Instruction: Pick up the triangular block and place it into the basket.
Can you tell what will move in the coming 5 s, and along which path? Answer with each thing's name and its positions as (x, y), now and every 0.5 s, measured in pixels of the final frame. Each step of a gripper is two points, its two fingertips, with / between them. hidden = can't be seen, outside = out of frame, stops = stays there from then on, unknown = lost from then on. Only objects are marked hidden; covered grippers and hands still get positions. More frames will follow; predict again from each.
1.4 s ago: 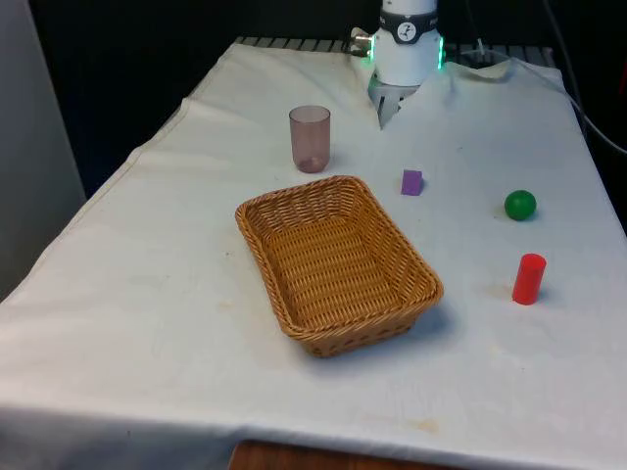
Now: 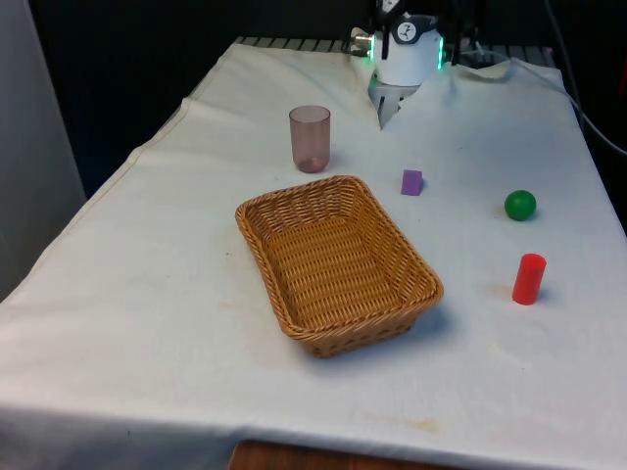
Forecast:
black robot gripper: (384, 59)/(455, 65) (392, 80)/(459, 86) (392, 96)/(458, 102) (391, 114)/(453, 120) (390, 135)/(450, 141) (390, 154)/(449, 162) (391, 163)/(448, 172) (390, 164)/(447, 174) (389, 170)/(440, 178) (395, 176)/(426, 180) (398, 172)/(423, 176)

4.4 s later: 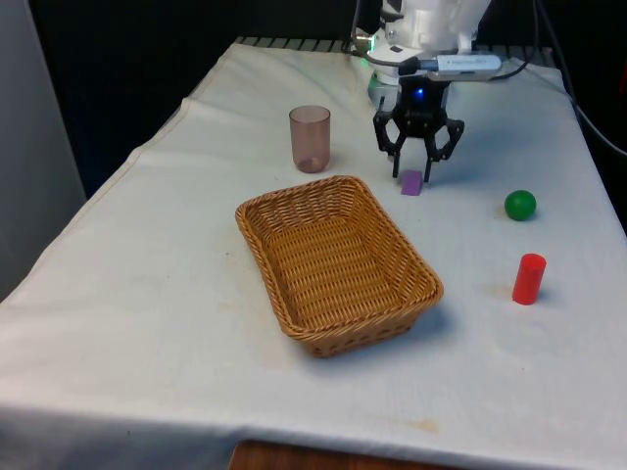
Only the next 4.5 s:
purple triangular block: (411, 182) (411, 177) (408, 164) (396, 151) (376, 156) (355, 170) (334, 184) (324, 203) (312, 240) (309, 252)
black robot gripper: (395, 177)/(426, 181) (398, 173)/(423, 177) (396, 160)/(420, 164) (384, 147)/(409, 151) (364, 151)/(390, 156) (343, 164)/(370, 170) (323, 177)/(349, 184) (312, 194)/(351, 205) (302, 198)/(365, 216) (310, 186)/(378, 205)

